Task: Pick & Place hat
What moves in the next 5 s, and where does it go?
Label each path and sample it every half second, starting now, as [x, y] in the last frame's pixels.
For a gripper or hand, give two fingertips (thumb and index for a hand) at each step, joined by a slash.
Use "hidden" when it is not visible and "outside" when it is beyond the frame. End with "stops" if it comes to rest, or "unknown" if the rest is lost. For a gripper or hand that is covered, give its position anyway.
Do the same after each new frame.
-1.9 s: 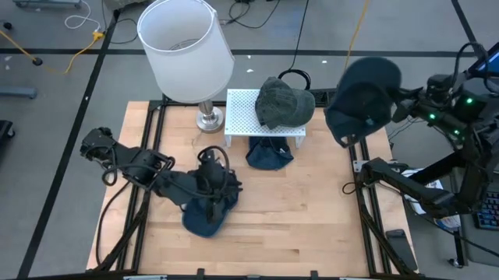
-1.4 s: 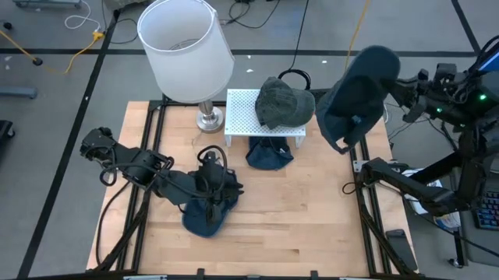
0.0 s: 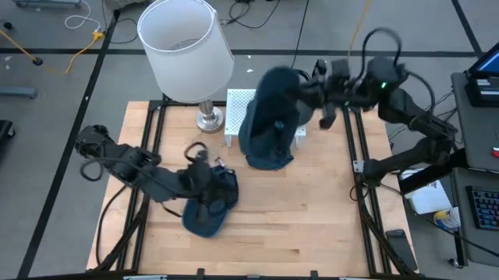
dark teal baseball cap: [270, 115] [256, 156] [247, 183] [245, 188] [243, 193] [242, 202] [237, 212] [231, 215] [233, 215] stops
robot's left gripper: [235, 188]/[235, 193] [208, 179]/[208, 185] [201, 193]/[201, 198] [210, 188]/[212, 201] [222, 190]/[225, 205] [225, 192]/[225, 193] [221, 194]/[221, 194] [217, 201]/[217, 201] [218, 216]/[218, 216] [218, 213]/[218, 213] [218, 211]/[218, 211]
robot's right gripper: [286, 90]/[286, 90] [268, 140]/[268, 140] [266, 174]/[266, 174] [262, 175]/[263, 175] [259, 176]/[259, 176] [255, 189]/[255, 187] [273, 221]/[271, 212] [283, 213]/[286, 209] [275, 199]/[279, 197] [267, 192]/[270, 191] [265, 193]/[265, 193]

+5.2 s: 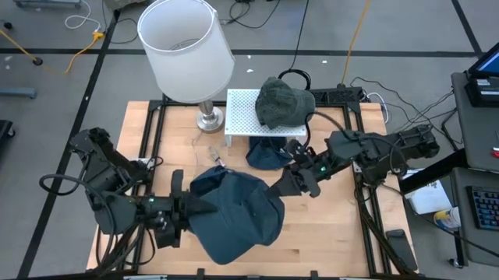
dark teal baseball cap: [236, 217] [267, 218] [292, 177] [268, 158] [252, 126] [249, 116] [245, 107] [244, 101] [245, 100] [245, 102] [245, 105]
human hand: outside outside outside outside outside outside outside [267, 278]/[277, 272] [264, 275]/[274, 264] [268, 272]/[280, 262] [271, 269]/[286, 261]
robot's left gripper: [218, 209]/[218, 211] [216, 207]/[215, 219] [212, 223]/[211, 232] [213, 218]/[212, 229] [219, 208]/[217, 220] [224, 198]/[223, 209] [229, 184]/[229, 195] [229, 184]/[229, 195] stops
robot's right gripper: [267, 196]/[267, 196] [301, 187]/[301, 187] [307, 163]/[306, 163] [270, 141]/[270, 141] [244, 121]/[244, 121] [242, 110]/[242, 110] [238, 95]/[238, 95] [238, 86]/[238, 86] [240, 87]/[240, 87] [235, 94]/[235, 94] [245, 89]/[245, 89]

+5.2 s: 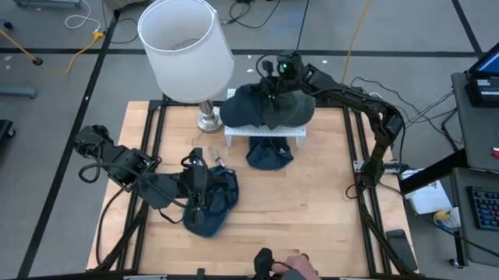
human hand: [272, 268]/[288, 260] [278, 267]/[296, 261] [281, 266]/[300, 263] [281, 264]/[298, 265] [281, 261]/[296, 267] [284, 262]/[299, 270] [287, 263]/[303, 271] outside outside outside outside
robot's right gripper: [249, 92]/[249, 92] [254, 90]/[254, 90] [256, 92]/[256, 90] [258, 86]/[259, 75] [246, 83]/[248, 74] [254, 92]/[255, 84] [260, 88]/[262, 80] [285, 124]/[285, 115] [291, 158]/[294, 150] [277, 179]/[278, 171] [275, 171]/[277, 163]

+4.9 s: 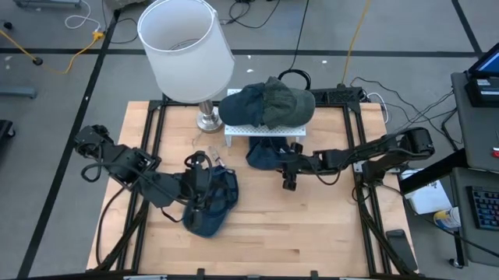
blue baseball cap: [269, 150] [269, 150] [269, 155] [274, 175] [278, 186] [277, 169] [274, 163] [269, 156] [263, 161] [245, 178] [227, 195]
robot's left gripper: [229, 186]/[229, 197] [230, 184]/[231, 194] [230, 184]/[231, 194] [225, 190]/[224, 201] [223, 185]/[222, 195] [232, 177]/[232, 189] [242, 176]/[243, 196] [255, 173]/[258, 188] [257, 182]/[257, 183] [230, 187]/[230, 188] [195, 214]/[195, 214]
robot's right gripper: [276, 171]/[278, 163] [274, 171]/[276, 164] [277, 175]/[277, 174] [289, 186]/[289, 185] [304, 178]/[303, 177] [302, 167]/[301, 165] [299, 155]/[299, 153] [293, 149]/[292, 147] [296, 149]/[295, 146] [325, 155]/[319, 144] [308, 165]/[305, 155]

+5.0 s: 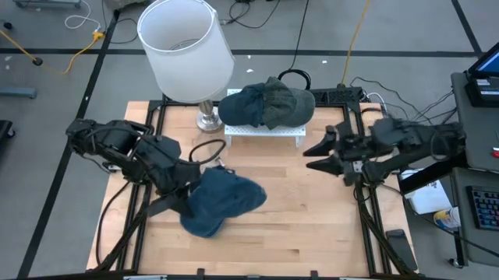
blue baseball cap: [226, 196] [221, 198] [221, 195] [223, 191] [251, 187] [268, 173] [281, 153] [277, 116] [262, 90] [252, 79] [246, 74]
robot's left gripper: [193, 216]/[193, 216] [184, 216]/[184, 216] [189, 210]/[189, 210] [192, 208]/[192, 209] [201, 197]/[200, 200] [213, 175]/[214, 178] [207, 182]/[208, 185] [198, 179]/[199, 183] stops
robot's right gripper: [306, 166]/[303, 156] [271, 184]/[268, 175] [258, 200]/[254, 190] [261, 200]/[258, 195] [281, 189]/[280, 188] [292, 174]/[291, 173] [289, 151]/[289, 149] [273, 105]/[274, 104] [263, 72]/[263, 72] [244, 55]/[244, 55] [243, 54]/[243, 54]

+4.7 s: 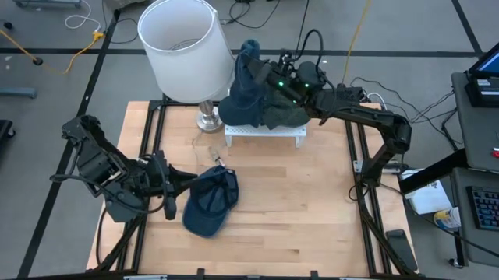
blue baseball cap: [249, 75] [246, 76] [247, 82] [245, 87] [241, 92] [239, 97] [239, 101] stops
robot's left gripper: [198, 176]/[199, 180] [198, 176]/[199, 180] [198, 176]/[199, 180] [198, 176]/[199, 180] [199, 180]/[200, 184] [200, 182]/[201, 186] [200, 182]/[201, 186] [201, 186]/[202, 191] [201, 186]/[202, 190] [201, 188]/[202, 193] [199, 204]/[199, 208]
robot's right gripper: [242, 55]/[243, 55] [243, 56]/[243, 56] [243, 62]/[243, 63] [242, 66]/[242, 66] [235, 71]/[235, 72] [236, 80]/[236, 81] [249, 89]/[250, 89] [255, 94]/[256, 94] [255, 100]/[261, 99] [262, 92]/[272, 89] [271, 133]/[277, 124]

